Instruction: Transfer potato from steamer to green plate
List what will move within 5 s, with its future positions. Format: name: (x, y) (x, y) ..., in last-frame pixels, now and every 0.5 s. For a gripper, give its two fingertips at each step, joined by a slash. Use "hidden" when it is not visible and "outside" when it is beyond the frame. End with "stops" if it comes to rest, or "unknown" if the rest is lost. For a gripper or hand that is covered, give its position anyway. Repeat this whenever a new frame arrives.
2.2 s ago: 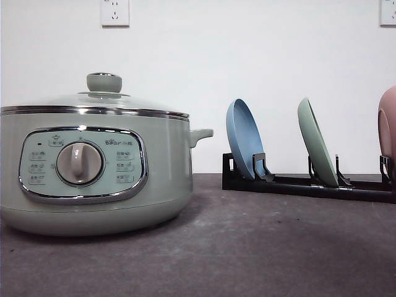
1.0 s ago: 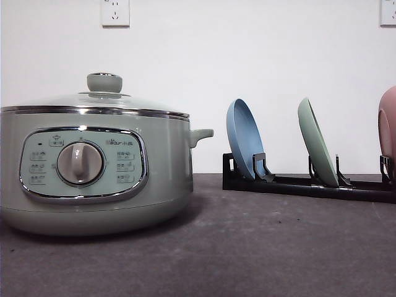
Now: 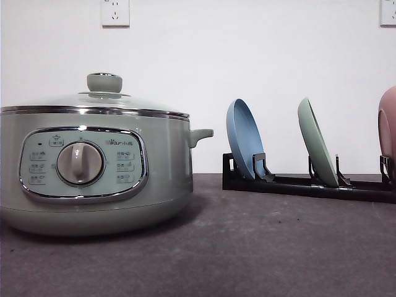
green plate: (318, 142) (318, 142) (318, 142) (318, 142) (317, 141) (308, 105) (307, 40) (325, 46) (324, 108) (314, 189) (300, 229)
robot's right gripper: outside outside/(352, 4) (288, 53)/(311, 65) (287, 103)/(304, 109) (294, 111)/(294, 111) (283, 84)/(283, 84) (274, 1)/(274, 1) (289, 0)/(289, 0) (295, 116)/(295, 116) (279, 197)/(279, 197) (239, 240)/(256, 227)

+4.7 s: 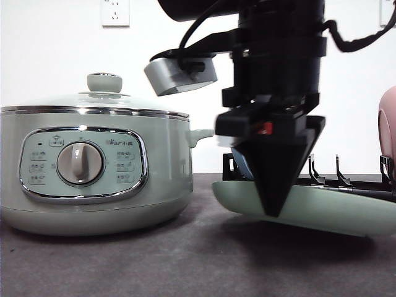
green plate: (309, 209) (298, 236) stops
robot's left gripper: outside outside outside outside outside outside (107, 66)/(137, 53) (117, 106)/(147, 96) (117, 109)/(143, 102) (119, 109)/(139, 103) (126, 110)/(137, 107)
robot's right gripper: (268, 219)/(268, 218) (242, 241)/(259, 227) (216, 99)/(235, 100) outside outside/(234, 1) stops

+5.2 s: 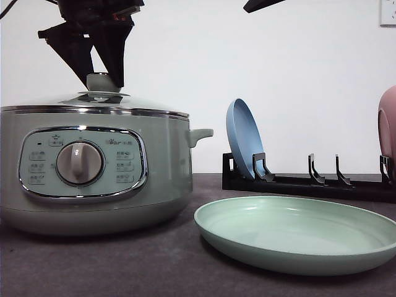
glass steamer lid: (96, 100) (96, 97) (45, 67) (7, 46) (1, 49) (1, 49) (1, 49) (1, 49) (1, 49) (2, 49) (6, 47)
robot's left gripper: (130, 108)/(131, 108) (129, 105)/(129, 105) (75, 54)/(75, 54) (8, 46)/(8, 46) (1, 46)/(2, 46) (1, 46)/(2, 46) (1, 46)/(2, 46) (2, 46)/(2, 46) (2, 46)/(2, 46) (2, 46)/(2, 46) (8, 46)/(9, 46)
robot's right gripper: outside/(235, 2) outside/(235, 2) outside/(235, 3) outside/(232, 2) outside/(165, 8) (92, 74)/(119, 87) (81, 127)/(112, 132) (83, 150)/(117, 152) (90, 164)/(112, 165) (91, 153)/(109, 154) (149, 21)/(165, 29)

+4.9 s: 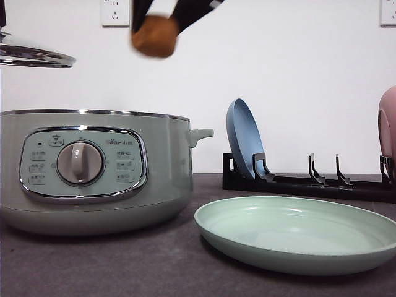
glass steamer lid: (3, 48) (19, 41) (41, 37) (51, 36) (62, 33) (77, 29) (87, 55) (93, 83) (96, 96) (96, 98) (96, 100)
orange-brown potato: (155, 36) (251, 29) (275, 125) (294, 194) (296, 209) (294, 213) stops
robot's left gripper: (6, 46)/(7, 46) (35, 44)/(36, 44) (67, 40)/(68, 40) (77, 38)/(77, 38) (90, 35)/(90, 35) (105, 31)/(106, 31) (114, 50)/(114, 50) (127, 86)/(127, 86) (131, 104)/(132, 104) (131, 107)/(132, 106) (121, 110)/(145, 103)
robot's right gripper: (131, 39)/(147, 46) (225, 27)/(239, 33) (255, 118)/(271, 123) (263, 183)/(282, 189) (267, 200)/(300, 210) (256, 175)/(297, 189) (264, 59)/(301, 79) (291, 12)/(328, 37) (296, 15)/(334, 39) stops

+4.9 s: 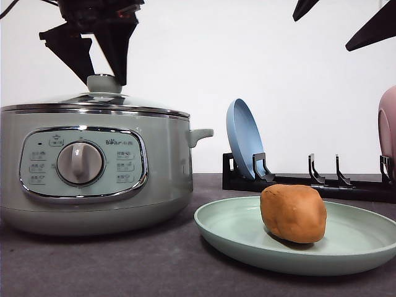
robot's left gripper: (121, 109)/(144, 103) (119, 104)/(144, 96) (112, 36)/(136, 20) (102, 3)/outside outside outside outside outside outside outside outside
robot's right gripper: (296, 15)/(333, 39) (296, 15)/(333, 39) (281, 2)/(314, 40) (291, 8)/(320, 51) (309, 34)/(309, 34) stops

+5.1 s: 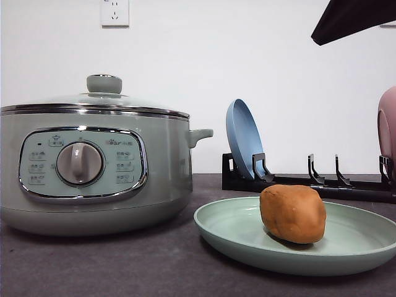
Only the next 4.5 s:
robot's right gripper: (308, 33)/(308, 33) (308, 33)/(308, 33) (308, 33)/(308, 33) outside outside outside outside stops

